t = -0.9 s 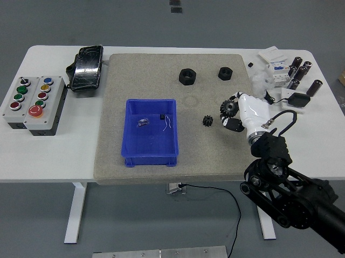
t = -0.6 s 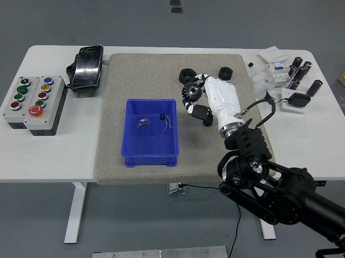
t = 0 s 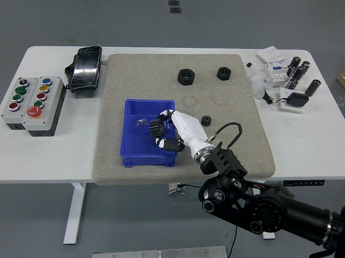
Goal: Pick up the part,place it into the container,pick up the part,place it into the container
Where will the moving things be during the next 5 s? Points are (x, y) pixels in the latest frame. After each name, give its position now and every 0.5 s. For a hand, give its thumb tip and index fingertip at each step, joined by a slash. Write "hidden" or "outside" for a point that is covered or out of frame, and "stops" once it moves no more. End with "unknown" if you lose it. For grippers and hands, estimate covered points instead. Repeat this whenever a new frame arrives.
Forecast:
large black gear: (157, 128) (157, 125) (155, 118) stops
small black gear: (208, 121) (208, 121) hidden (208, 121) (208, 121) (208, 119) (205, 105) (161, 114) (147, 126) (150, 138) (153, 147)
white and black five-fingered robot hand: (157, 139)/(157, 117) (155, 135)/(154, 113) (161, 121)/(163, 99) (196, 116)/(200, 99) (199, 125)/(203, 109) (203, 123)/(204, 110) (201, 110)/(201, 98) (158, 120)/(156, 106) (148, 130)/(144, 116) (169, 118)/(168, 103) (210, 100)/(214, 87)

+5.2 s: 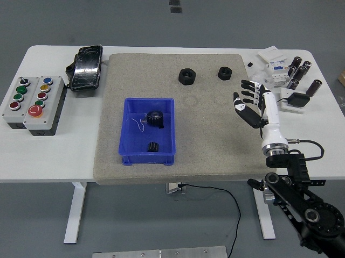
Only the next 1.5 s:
white and black five-fingered robot hand: (236, 93)/(241, 82) (302, 90)/(314, 68) (329, 81)/(339, 69) (336, 80)/(344, 69)

